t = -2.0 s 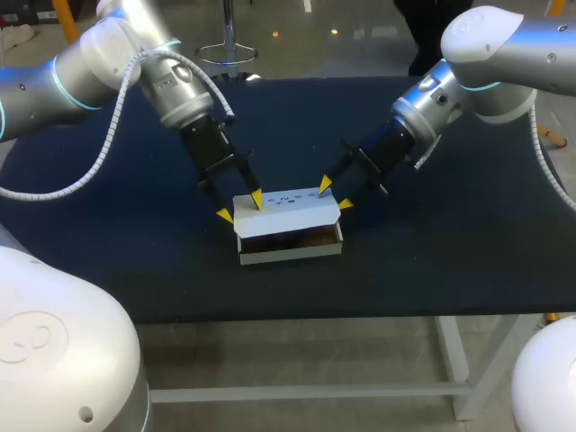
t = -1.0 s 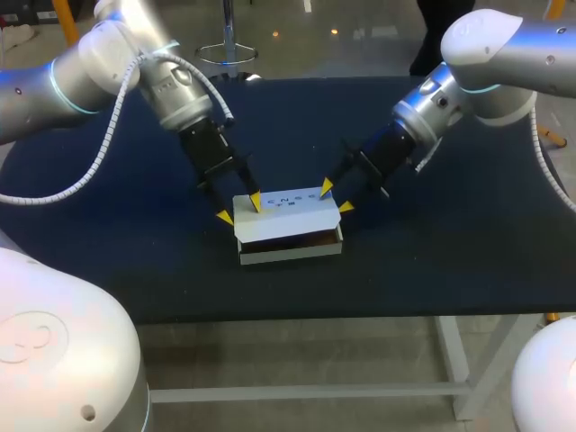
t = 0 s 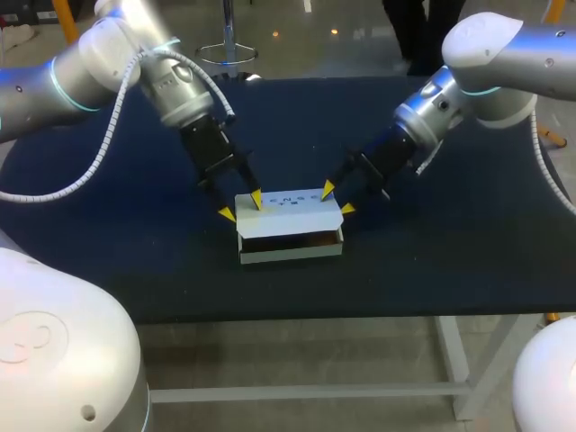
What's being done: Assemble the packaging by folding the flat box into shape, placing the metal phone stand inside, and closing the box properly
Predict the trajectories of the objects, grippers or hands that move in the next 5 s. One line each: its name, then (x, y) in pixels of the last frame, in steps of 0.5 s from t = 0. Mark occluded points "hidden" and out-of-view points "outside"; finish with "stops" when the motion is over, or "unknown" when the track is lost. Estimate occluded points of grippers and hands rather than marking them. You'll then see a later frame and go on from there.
robot's left gripper: (244, 209) (244, 207) (245, 203) (245, 200) (245, 197) (246, 195) (246, 192) (247, 190) (248, 187) stops
robot's right gripper: (335, 205) (336, 201) (336, 199) (336, 196) (336, 195) (336, 193) stops

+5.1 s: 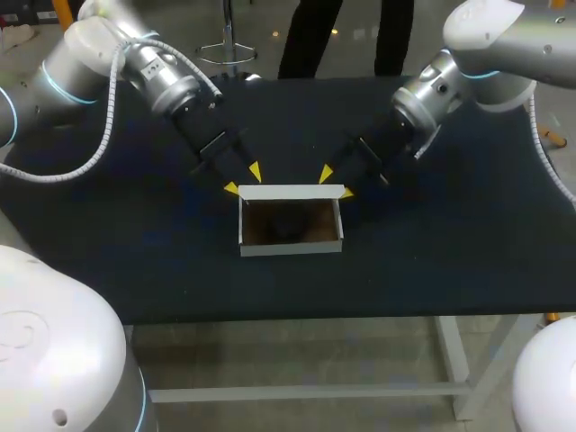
robot's left gripper: (246, 184) (246, 184) (245, 187) (245, 191) (245, 197) (245, 202) (244, 204) (242, 205) (241, 204) (238, 202) (233, 198)
robot's right gripper: (332, 190) (333, 190) (332, 191) (333, 193) (335, 197) (336, 201) (337, 202) stops

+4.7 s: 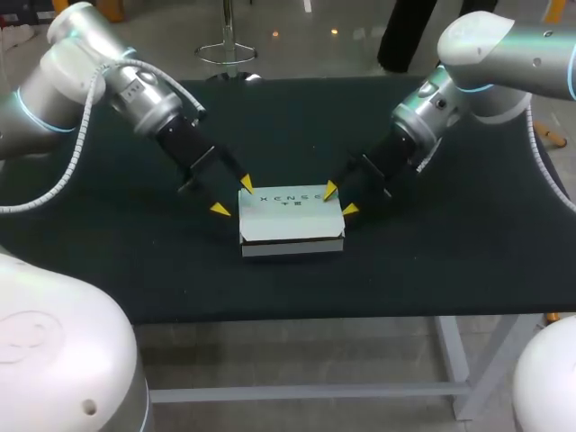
robot's left gripper: (235, 200) (233, 195) (234, 187) (234, 184) (237, 183) (242, 182) (246, 183) (253, 184) (260, 197) (263, 197) (259, 211)

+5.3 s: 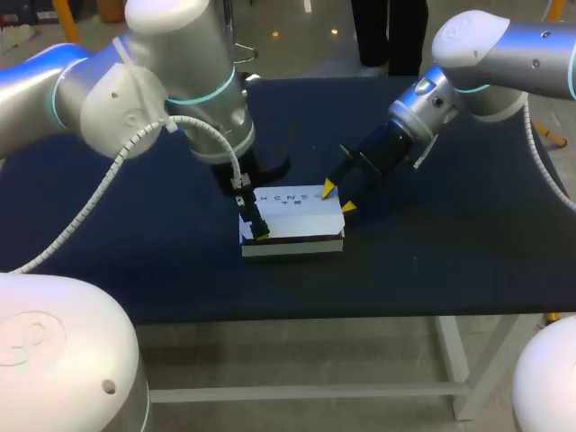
robot's left gripper: (256, 215) (260, 217) (264, 215) (267, 215) (270, 215) (274, 215) (276, 216) (279, 219) (279, 221) (279, 225) (279, 227)

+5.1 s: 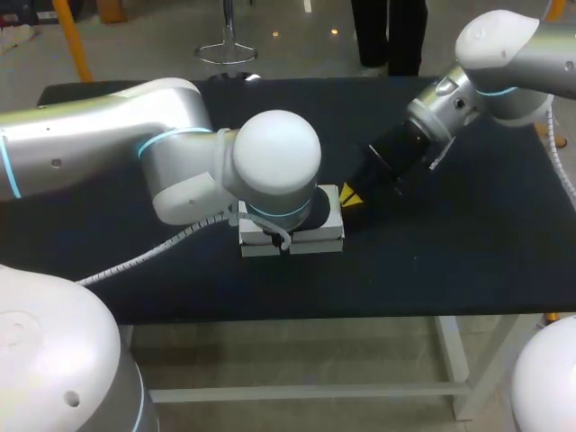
robot's left gripper: (280, 227) (280, 228) (279, 228) (279, 229) (278, 228) (257, 213) (250, 220) (249, 227) (249, 232) stops
robot's right gripper: (347, 202) (342, 212) (339, 216) (340, 221) (339, 223) (337, 223) (336, 223) (336, 227) (336, 229) (337, 223) (339, 230)

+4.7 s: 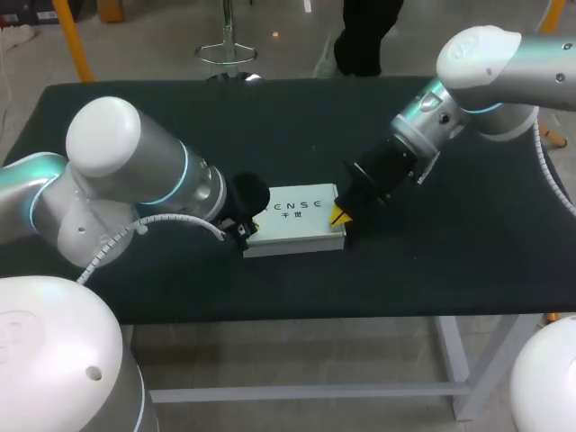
robot's left gripper: (252, 227) (253, 229) (260, 220) (270, 226) (273, 229) (284, 242) (292, 261) (302, 275) (303, 270) (296, 260) (286, 247)
robot's right gripper: (337, 222) (339, 228) (346, 202) (378, 184) (387, 183) (412, 171) (437, 164) (445, 162) (443, 158) (447, 157) (448, 156)

